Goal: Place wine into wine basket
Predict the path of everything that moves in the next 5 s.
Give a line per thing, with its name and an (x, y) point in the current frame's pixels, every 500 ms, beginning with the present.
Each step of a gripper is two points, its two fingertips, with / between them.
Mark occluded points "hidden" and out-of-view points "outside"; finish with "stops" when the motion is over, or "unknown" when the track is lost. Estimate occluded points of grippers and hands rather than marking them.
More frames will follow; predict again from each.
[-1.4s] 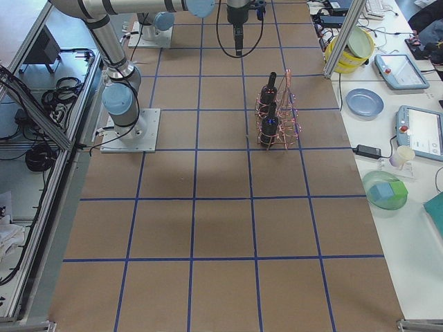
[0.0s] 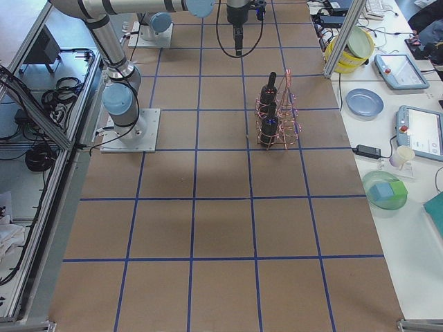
dark wine bottle: hidden hidden hidden (233, 25) (227, 35) (227, 39) (227, 40) (226, 42) stops
robot's left gripper: outside outside outside (230, 11)/(230, 14) (224, 20)/(225, 24) (229, 23)/(230, 26) (229, 25)/(230, 28) stops

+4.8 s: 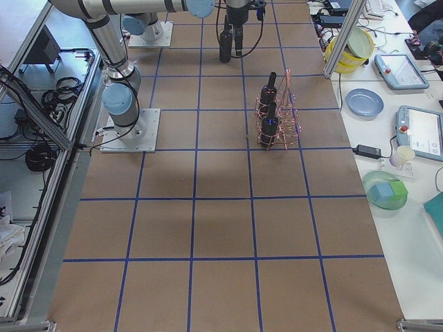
robot's left gripper: (228, 26)/(229, 31) (230, 20)/(231, 26) outside outside outside outside stops
robot's right gripper: (238, 42)/(239, 56) (239, 41)/(240, 55) (239, 39)/(242, 52) (247, 26)/(248, 39) (242, 19)/(242, 31) (237, 17)/(236, 28) (228, 17)/(227, 27) (224, 23)/(223, 32) (224, 28)/(223, 32) (226, 27)/(226, 30) (227, 27)/(226, 30)

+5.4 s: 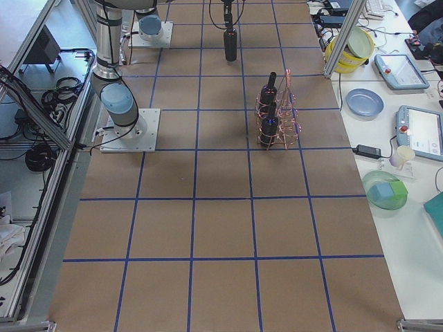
dark wine bottle: (230, 41) (234, 45) (238, 49) (242, 52) (247, 64) (255, 74) (264, 83) (271, 90) (272, 94) (273, 98) (272, 102)
robot's right gripper: (228, 25)/(227, 29) (231, 25)/(230, 28) (237, 25)/(237, 28) (240, 31)/(240, 34) (245, 42)/(246, 46) (250, 55)/(251, 59) (262, 61)/(262, 65) (270, 67)/(271, 72) (272, 72)/(273, 77) (272, 75)/(273, 80) (274, 80)/(275, 85)

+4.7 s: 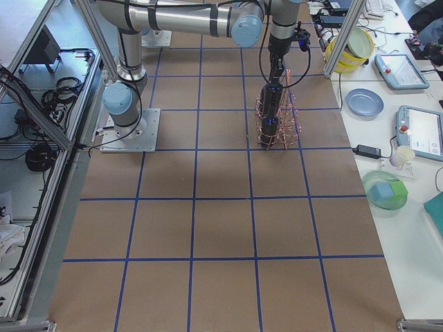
dark wine bottle: (273, 99) (272, 103) (271, 106) (271, 109) stops
robot's right gripper: (273, 76)/(274, 81) (274, 82)/(275, 87) (273, 87)/(274, 92) (272, 90)/(273, 95) (271, 87)/(274, 97) (267, 75)/(272, 90) (248, 50)/(251, 65) (229, 31)/(232, 44) (225, 35)/(228, 47) (235, 36)/(236, 49) (232, 31)/(233, 44)

